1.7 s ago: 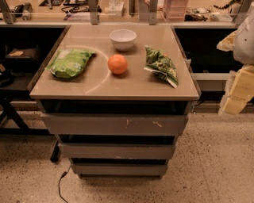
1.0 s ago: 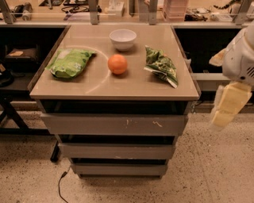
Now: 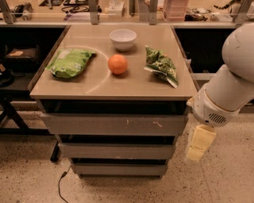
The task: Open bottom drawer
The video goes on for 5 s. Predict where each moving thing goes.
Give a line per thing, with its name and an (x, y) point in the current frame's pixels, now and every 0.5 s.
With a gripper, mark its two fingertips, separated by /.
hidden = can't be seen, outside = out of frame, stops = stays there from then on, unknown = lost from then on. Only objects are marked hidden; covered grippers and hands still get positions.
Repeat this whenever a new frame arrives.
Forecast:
robot gripper: (188, 103)/(191, 161) (180, 123)/(182, 177) (173, 143)/(173, 193) (166, 158)/(165, 201) (162, 162)/(161, 201) (157, 169)/(154, 201) (152, 175)/(148, 201) (151, 179)/(148, 201) (147, 180)/(143, 201) (147, 174)/(141, 201) (147, 172)/(139, 201)

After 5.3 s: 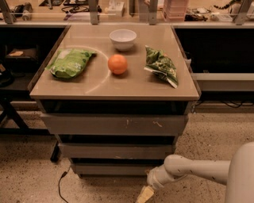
gray drawer: (119, 168) (119, 168) (119, 168) (119, 168) (119, 168) (119, 168) (119, 168) (119, 171) (118, 174) (118, 181) (118, 183)
robot gripper: (146, 171)/(138, 201) (148, 168)/(138, 200) (148, 165)/(138, 196) (148, 163)/(138, 193) (148, 163)/(137, 192) (148, 162)/(136, 191) (147, 163)/(136, 192) (148, 167)/(138, 196) (150, 174)/(142, 201) (153, 183)/(147, 201) (153, 186)/(149, 201)

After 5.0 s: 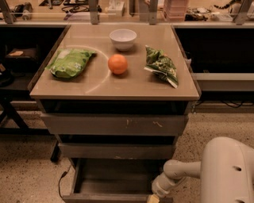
robot gripper: (153, 186)/(149, 201) (160, 192)/(156, 201) (167, 199)/(163, 201) (172, 201)/(169, 201) (176, 201)/(172, 201) (170, 201)/(167, 201) (171, 201)/(167, 201) (174, 201)/(170, 201) (177, 201)/(174, 201) outside outside

